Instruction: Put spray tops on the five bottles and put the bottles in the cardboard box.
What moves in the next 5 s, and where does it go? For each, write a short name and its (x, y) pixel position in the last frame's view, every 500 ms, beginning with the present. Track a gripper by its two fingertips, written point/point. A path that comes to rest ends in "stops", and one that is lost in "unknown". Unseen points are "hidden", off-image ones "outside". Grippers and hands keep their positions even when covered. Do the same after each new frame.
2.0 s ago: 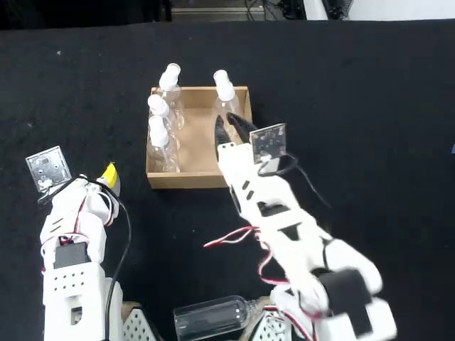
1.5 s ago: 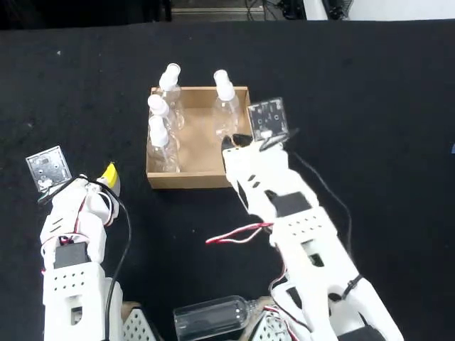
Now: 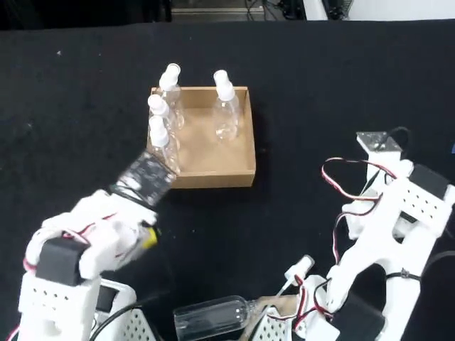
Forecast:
clear plastic bottle: (214, 317) (214, 317) (215, 311) (219, 295) (223, 280) (225, 281) (246, 273) (282, 258) (295, 252) (294, 250) (284, 238)
left gripper: (151, 230)/(156, 237) (189, 273)/(192, 291) (214, 293)/(217, 315) (221, 278)/(225, 293) (228, 264)/(233, 271) (192, 270)/(196, 279) (198, 278)/(202, 285) (232, 261)/(237, 266) (221, 251)/(227, 256) (212, 259)/(218, 264) (209, 260)/(215, 266)
right gripper: (360, 220)/(371, 220) (378, 236)/(389, 236) (391, 247)/(402, 247) (395, 251)/(406, 251) (399, 255)/(409, 255) (400, 256)/(410, 256) (400, 256)/(410, 256) (393, 253)/(404, 253) (377, 245)/(388, 245) (342, 246)/(354, 246) (314, 227)/(327, 227)

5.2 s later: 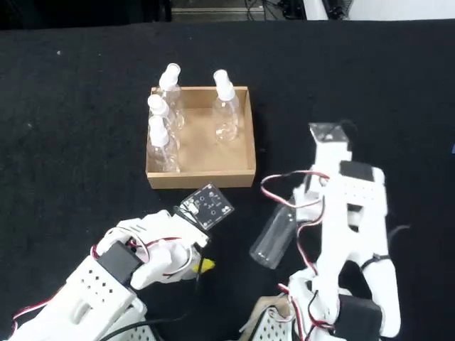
clear plastic bottle: (279, 232) (298, 244) (298, 244) (298, 244) (289, 247) (275, 251) (275, 251) (269, 256) (286, 228) (291, 217) (290, 215)
left gripper: (210, 259)/(215, 264) (202, 243)/(208, 249) stops
right gripper: (304, 215)/(318, 215) (294, 205)/(323, 204) (291, 217)/(320, 215) (287, 228)/(317, 225) (276, 237)/(306, 233) (259, 232)/(291, 228) (263, 239)/(293, 235) (255, 249)/(284, 243) (287, 212)/(315, 209) (284, 205)/(315, 203) (276, 214)/(306, 211)

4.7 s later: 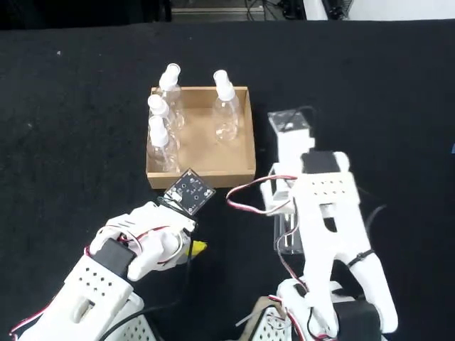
clear plastic bottle: (289, 217) (291, 213) (312, 218) (361, 237) (400, 252) hidden hidden (411, 240) hidden hidden hidden
white spray top: (296, 288) (296, 288) (297, 288) (298, 288) (300, 287) (300, 287) (300, 287) (300, 287) (300, 287) (303, 286) (310, 278)
left gripper: (201, 240)/(207, 246) (201, 240)/(207, 246) (201, 240)/(207, 246) (201, 240)/(207, 246) (201, 240)/(207, 246) (201, 240)/(207, 246) (203, 242)/(209, 248) (222, 255)/(227, 261) (266, 274)/(271, 281) (301, 272)/(307, 283) (310, 270)/(318, 293)
right gripper: (274, 211)/(306, 209) (278, 215)/(307, 213) (299, 222)/(326, 219) (347, 233)/(374, 229) (385, 240)/(412, 236) (382, 236)/(409, 233) (384, 235)/(411, 232) (398, 227)/(427, 224) outside outside outside

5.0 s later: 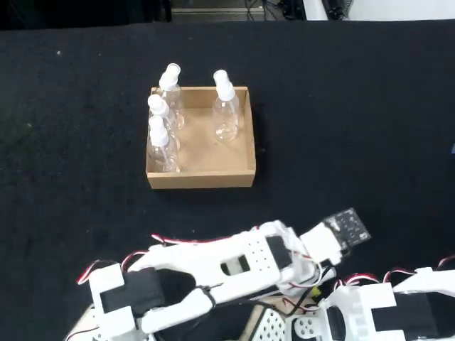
clear plastic bottle: hidden hidden hidden hidden hidden hidden hidden hidden hidden (383, 226) (320, 179)
white spray top: (310, 278) (311, 261) (311, 258) hidden hidden hidden hidden hidden hidden hidden hidden
left gripper: (310, 270)/(318, 293) (302, 254)/(302, 269) (302, 254)/(302, 272) (311, 261)/(312, 287) (313, 266)/(313, 288) (279, 266)/(281, 280) (208, 257)/(213, 268) (194, 256)/(201, 266) (196, 257)/(202, 267) (194, 255)/(201, 265) (179, 240)/(187, 249)
right gripper: outside outside outside outside outside outside (439, 242)/(454, 240) (419, 232)/(439, 231) (393, 220)/(420, 218) (361, 202)/(394, 201) (304, 161)/(336, 159)

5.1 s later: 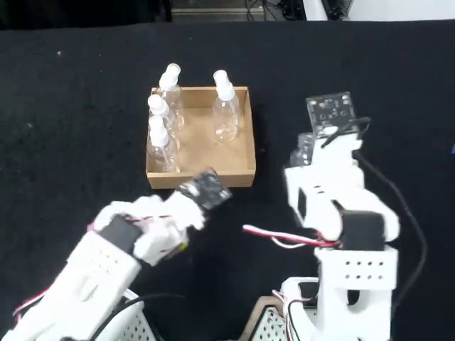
clear plastic bottle: (307, 169) (287, 162) (277, 170) (272, 172) stops
white spray top: hidden hidden (180, 97) (256, 79) (273, 84) (277, 86) (274, 87) (270, 92) (272, 109) (273, 126) (274, 143)
left gripper: (176, 237)/(185, 246) (165, 178)/(178, 185) (170, 87)/(205, 94) (246, 61)/(282, 75) (266, 67)/(296, 81) (271, 70)/(300, 83) (266, 74)/(295, 84) (262, 80)/(291, 88) (258, 86)/(290, 95) (253, 91)/(290, 102) (249, 97)/(289, 109)
right gripper: (292, 153)/(325, 151) (267, 153)/(302, 147) (259, 161)/(296, 154) (252, 163)/(289, 156) stops

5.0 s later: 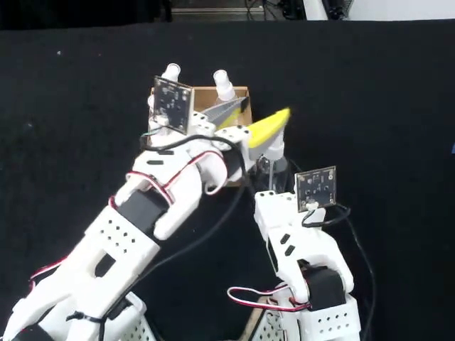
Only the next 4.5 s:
clear plastic bottle: (272, 173) (271, 160) (256, 153) (241, 147) (226, 140) (226, 143) stops
white spray top: (274, 143) (279, 131) (261, 126) (243, 120) (225, 114) (225, 118) (225, 121) stops
left gripper: (249, 97)/(289, 109) (143, 131)/(186, 130) (127, 149)/(166, 141) (110, 166)/(145, 153) (94, 184)/(124, 164) stops
right gripper: (251, 165)/(289, 158) (252, 143)/(294, 137) (237, 138)/(275, 131) (222, 134)/(256, 125) (207, 129)/(237, 119) (207, 133)/(237, 122) (207, 136)/(236, 126) stops

